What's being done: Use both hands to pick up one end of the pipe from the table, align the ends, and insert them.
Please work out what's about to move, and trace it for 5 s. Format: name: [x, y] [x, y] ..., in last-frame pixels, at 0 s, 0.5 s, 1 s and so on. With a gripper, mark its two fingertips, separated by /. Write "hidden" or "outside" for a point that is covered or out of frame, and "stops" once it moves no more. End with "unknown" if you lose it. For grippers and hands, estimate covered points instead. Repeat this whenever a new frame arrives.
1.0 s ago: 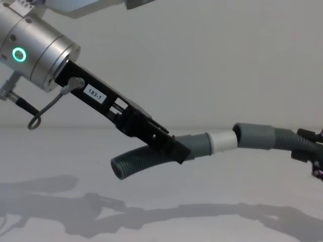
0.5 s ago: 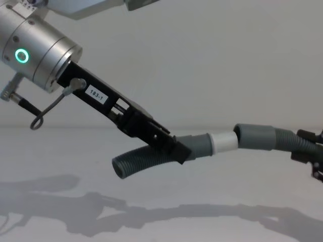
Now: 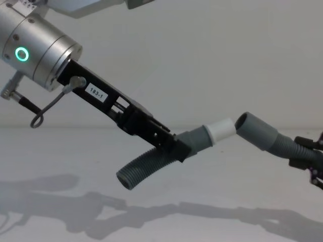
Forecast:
gray corrugated pipe with white connector: [176, 149] [174, 150] [173, 152] [171, 154] [169, 155] [167, 156] [167, 157] [169, 158] stops
left gripper: [187, 156]/[184, 149] [185, 157]/[182, 150] [184, 159]/[181, 152] [182, 162]/[179, 154] [180, 162]/[178, 155] [178, 163]/[176, 156] [179, 164]/[176, 157] stops
right gripper: [296, 140]/[290, 162] [294, 141]/[288, 164] [292, 140]/[287, 162] [289, 138]/[284, 160] [290, 137]/[284, 159] [294, 138]/[288, 160] stops

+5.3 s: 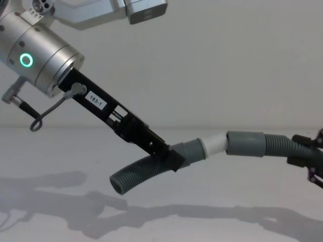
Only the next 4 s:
gray corrugated pipe with white connector: [171, 158] [173, 159] [175, 159] [173, 156] [177, 153] [182, 151] [186, 151] [189, 150] [189, 149]
gray corrugated pipe with gray socket: [278, 145] [278, 142] [278, 140] [277, 138] [279, 138] [282, 138] stops
left gripper: [180, 165]/[178, 158] [182, 166]/[180, 159] [185, 167]/[182, 160] [182, 164]/[180, 156] [186, 162]/[183, 154] [192, 160]/[189, 153] [196, 160]/[193, 153] [200, 161]/[196, 153] [199, 159]/[196, 152]
right gripper: [293, 138]/[288, 160] [294, 135]/[288, 157] [294, 131]/[288, 154] [296, 129]/[289, 152] [298, 129]/[292, 152] [301, 130]/[295, 153] [302, 129]/[296, 152] stops

